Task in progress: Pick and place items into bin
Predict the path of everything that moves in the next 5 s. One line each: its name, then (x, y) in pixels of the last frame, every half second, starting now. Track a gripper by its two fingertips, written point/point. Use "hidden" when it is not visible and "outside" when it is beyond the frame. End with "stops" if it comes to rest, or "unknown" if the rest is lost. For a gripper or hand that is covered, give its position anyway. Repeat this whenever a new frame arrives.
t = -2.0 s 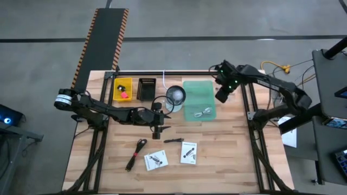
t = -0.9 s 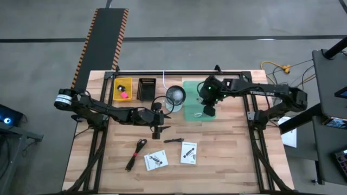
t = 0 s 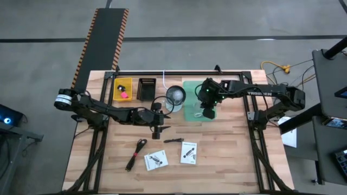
small black cable: (174, 140) (174, 140) (174, 140) (174, 140) (174, 140) (174, 140) (174, 140) (174, 140) (174, 140) (174, 139) (181, 130)
robot's left gripper: (171, 118)/(171, 125) (171, 118)/(171, 125) (171, 118)/(171, 125) (171, 118)/(171, 125) (171, 118)/(171, 125) (172, 125)/(171, 132) (173, 141)/(172, 149) (169, 137)/(170, 144) (169, 135)/(170, 141) (170, 139)/(170, 139) (180, 128)/(180, 129)
robot's right gripper: (201, 108)/(201, 107) (196, 109)/(196, 106) (197, 118)/(197, 115) (208, 119)/(208, 117) (215, 115)/(215, 113) (218, 114)/(218, 112) (217, 115)/(217, 112) (216, 115)/(216, 113) stops

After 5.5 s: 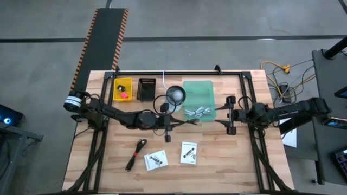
small black cable: (189, 121) (189, 121) (189, 121) (189, 121) (190, 122) (195, 110) (200, 100) (204, 98) (204, 101) (202, 106) (202, 106)
robot's left gripper: (183, 121)/(183, 121) (184, 121)/(184, 121) (184, 121)/(184, 121) (184, 121)/(184, 121) (184, 121)/(184, 121) (183, 119)/(184, 124) (183, 117)/(183, 125) (183, 117)/(183, 125) (182, 117)/(183, 125) (180, 121)/(181, 128) (159, 141)/(161, 147)
robot's right gripper: (214, 119)/(214, 110) (205, 122)/(204, 111) (194, 127)/(192, 116) (193, 126)/(191, 118) (192, 123)/(192, 121) (192, 118)/(192, 117) (201, 97)/(202, 96) (203, 96)/(204, 94) (199, 100)/(203, 96) (201, 126)/(200, 121) (207, 123)/(206, 119)

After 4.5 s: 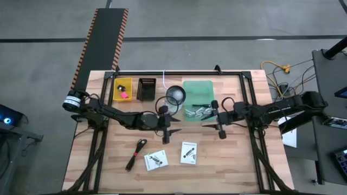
black cable with red tie: (136, 155) (136, 155) (136, 155) (136, 155) (135, 155) (134, 157) (157, 148) (174, 138) (180, 134) (182, 131) (183, 130)
robot's left gripper: (180, 121)/(181, 128) (159, 141)/(161, 147) (141, 152)/(146, 156) (136, 151)/(142, 154) (135, 153)/(139, 156) (137, 157)/(137, 158) (158, 149)/(158, 150) (173, 136)/(173, 138) (179, 131)/(179, 132) (181, 127)/(181, 128) (184, 125)/(184, 126)
robot's right gripper: (201, 126)/(200, 121) (207, 123)/(206, 119) (207, 122)/(206, 118) (207, 122)/(206, 118) (206, 122)/(206, 119) (206, 122)/(206, 119) (206, 123)/(205, 120) (200, 128)/(198, 120) (189, 132)/(186, 122) (185, 134)/(183, 126) (184, 132)/(183, 127)

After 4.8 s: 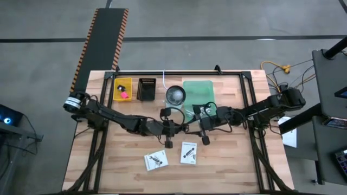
black cable with red tie: (183, 130) (183, 129) (186, 124) (194, 106) (201, 90) (201, 84) (201, 85) (200, 86) (198, 91) stops
robot's left gripper: (183, 125)/(183, 127) (184, 124)/(184, 127) (181, 121)/(182, 132) (172, 124)/(173, 135) (171, 125)/(172, 136) (170, 125)/(172, 136) (170, 125)/(172, 136) (170, 125)/(172, 136) (170, 125)/(171, 136) (166, 128)/(168, 139) (164, 132)/(165, 142)
robot's right gripper: (185, 133)/(183, 126) (183, 130)/(183, 128) (183, 124)/(183, 123) (194, 106)/(194, 106) (201, 86)/(201, 86) (198, 85)/(200, 83) (198, 87)/(201, 82) (198, 89)/(203, 84) (202, 91)/(207, 84) (205, 95)/(210, 89) (198, 97)/(202, 91)

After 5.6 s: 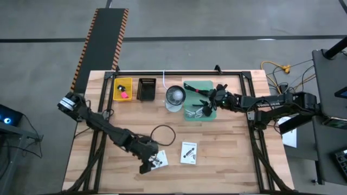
white instruction booklet: (156, 160) (156, 160) (156, 161) (156, 163) (155, 164) (153, 167) stops
robot's left gripper: (156, 156)/(156, 166) (149, 151)/(152, 160) (150, 148)/(153, 157) (150, 152)/(151, 162) (149, 151)/(150, 160) (147, 155)/(148, 165) (145, 155)/(145, 164) (148, 156)/(148, 166) (147, 157)/(147, 167) (146, 159)/(146, 166) (146, 166)/(146, 166)

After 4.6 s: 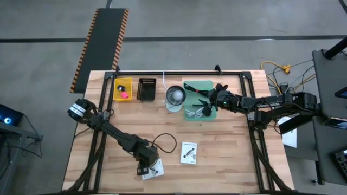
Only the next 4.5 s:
white instruction booklet: (152, 169) (151, 170) (151, 169) (150, 165) (149, 159) stops
robot's left gripper: (146, 161)/(146, 166) (146, 166)/(146, 166) (147, 162)/(147, 162) (146, 158)/(146, 158) (144, 152)/(144, 152) (145, 150)/(145, 152) (145, 148)/(145, 154) (145, 149)/(145, 155) (141, 152)/(141, 155) (142, 152)/(142, 154)

